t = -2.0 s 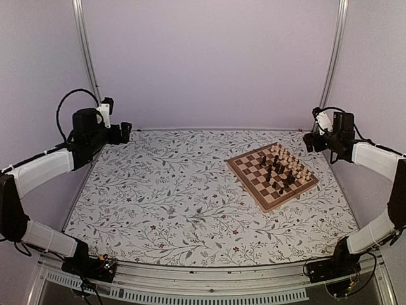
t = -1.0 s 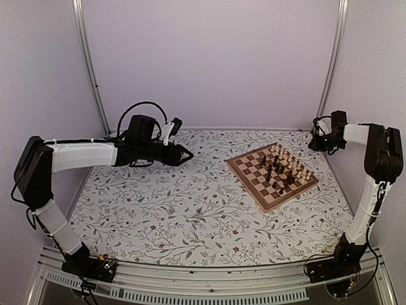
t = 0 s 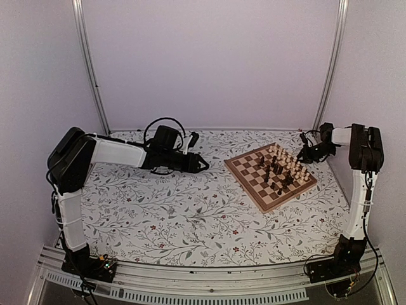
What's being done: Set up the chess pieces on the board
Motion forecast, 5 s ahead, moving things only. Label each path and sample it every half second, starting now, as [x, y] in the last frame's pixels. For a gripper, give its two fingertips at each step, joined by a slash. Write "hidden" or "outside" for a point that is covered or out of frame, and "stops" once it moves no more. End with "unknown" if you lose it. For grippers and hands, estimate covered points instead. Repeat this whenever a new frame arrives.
wooden chessboard: [270, 176] [256, 182] [256, 182] [256, 182] [256, 184] [257, 194] [256, 196] [255, 196] [250, 195] [244, 195] [244, 195]
tall dark chess piece: [262, 161] [246, 168] [246, 168] [246, 168] [246, 170] [245, 181] [245, 184] [243, 184] [240, 183] [236, 181] [236, 181]
tall dark chess piece: [266, 177] [253, 185] [252, 185] [252, 185] [253, 187] [260, 198] [261, 201] [260, 201] [257, 199] [254, 198] [254, 198]
robot's left gripper: [200, 167]/[209, 167] [188, 165]/[196, 165] [197, 160]/[205, 159] [211, 163]/[218, 162] [214, 172]/[220, 172] [209, 194]/[216, 193] [207, 187]/[215, 188] [210, 186]/[219, 188] [202, 202]/[210, 203] [200, 214]/[209, 216] [207, 166]/[217, 172]
robot's right gripper: [295, 160]/[295, 160] [279, 162]/[279, 162] [294, 160]/[299, 161] [309, 179]/[316, 180] [302, 181]/[308, 180] [293, 177]/[298, 175] [310, 178]/[315, 179] [306, 187]/[310, 187] [286, 183]/[290, 182] [277, 181]/[280, 180] [300, 158]/[307, 156]

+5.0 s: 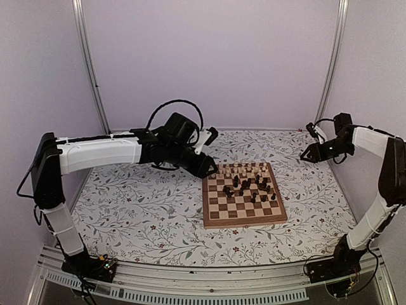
tall dark chess piece: [236, 181] [236, 181] [236, 181] [236, 181] [236, 175] [235, 167] [234, 159] [249, 205] [251, 211] stops
robot's left gripper: [207, 166]/[217, 172] [225, 165]/[235, 172] [228, 173]/[237, 178] [233, 177]/[240, 181] [236, 179]/[239, 180] [235, 171]/[238, 173] [234, 155]/[237, 158] [254, 203]/[255, 206] [253, 209]/[254, 212] [252, 208]/[254, 210] [252, 204]/[254, 207]

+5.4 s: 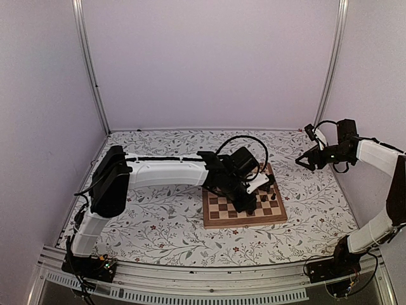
tall dark chess piece: [251, 209] [251, 209] [251, 209] [252, 210] [252, 210] [252, 210] [252, 210] hidden hidden [270, 200] [271, 200]
robot's left gripper: [252, 205]/[253, 208] [249, 197]/[255, 206] [255, 173]/[262, 179] [251, 188]/[257, 195] [251, 191]/[257, 197] [250, 188]/[257, 195] [251, 158]/[259, 167] [253, 205]/[258, 216] [253, 208]/[258, 217] [256, 206]/[260, 214] [262, 194]/[266, 201]
robot's right gripper: [296, 161]/[304, 155] [296, 162]/[304, 156] [296, 162]/[304, 156] [296, 162]/[304, 156] [296, 162]/[304, 156] [296, 162]/[304, 156] [296, 163]/[304, 157] [295, 164]/[303, 157] [295, 164]/[303, 157] [295, 164]/[302, 158] [289, 176]/[291, 172]

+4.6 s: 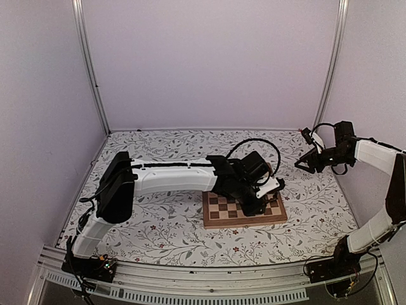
tall dark chess piece: [270, 200] [271, 200] [271, 200] [270, 201] [269, 202] [268, 203] [265, 204] [258, 205] [255, 206] [255, 205] [256, 186]
robot's left gripper: [258, 205]/[262, 212] [260, 194]/[265, 200] [245, 177]/[252, 185] [236, 174]/[243, 181] [237, 176]/[244, 183] [232, 189]/[239, 196] [226, 209]/[231, 217] [242, 201]/[247, 212] [249, 199]/[253, 210] [254, 204]/[255, 209] [253, 198]/[254, 202]
robot's right gripper: [296, 165]/[301, 160] [285, 182]/[286, 178] [280, 194]/[280, 190] [276, 200]/[277, 195] [274, 205]/[275, 199] [273, 207]/[273, 204] [271, 208]/[271, 204] [264, 207]/[264, 204] [263, 208]/[262, 205] [262, 208]/[262, 205] [266, 181]/[265, 172]

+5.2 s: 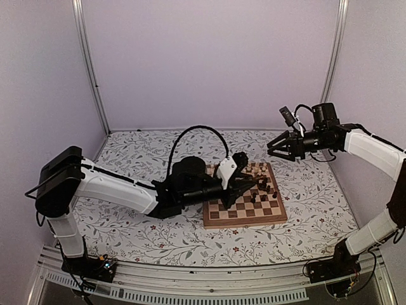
tall dark chess piece: [257, 179] [259, 167] [260, 164] [254, 173] [243, 191] [244, 206] [243, 211] stops
robot's left gripper: [252, 179]/[254, 183] [257, 168]/[260, 172] [259, 165]/[262, 168] [246, 164]/[255, 174] [198, 125]/[211, 132] [180, 139]/[192, 146] stops
robot's right gripper: [269, 153]/[268, 147] [264, 161]/[260, 163] [265, 163]/[262, 164] [261, 154]/[261, 153] [247, 186]/[247, 183] [244, 211]/[244, 208] [243, 213]/[243, 209] [242, 213]/[242, 210] [241, 215]/[241, 208] [242, 216]/[242, 203] [256, 175]/[259, 166]

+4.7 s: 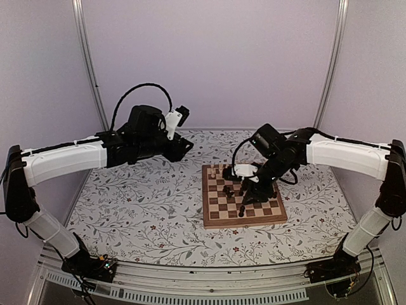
tall dark chess piece: hidden [254, 198] [254, 198] [253, 199] [252, 200] [252, 200] [252, 200] [251, 204] [250, 210] stops
robot's left gripper: [180, 139]/[192, 146] [182, 138]/[194, 146] [182, 139]/[194, 147] [183, 141]/[195, 149] [184, 141]/[196, 150] [186, 142]/[198, 151] [187, 144]/[199, 153] stops
robot's right gripper: [244, 203]/[245, 189] [255, 184]/[258, 176] [253, 192]/[256, 184] [252, 196]/[255, 187] [251, 196]/[254, 188] [250, 201]/[252, 194] [250, 198]/[251, 195] [252, 201]/[253, 198] [251, 210]/[251, 208] [252, 211]/[253, 206] [253, 191]/[256, 181]

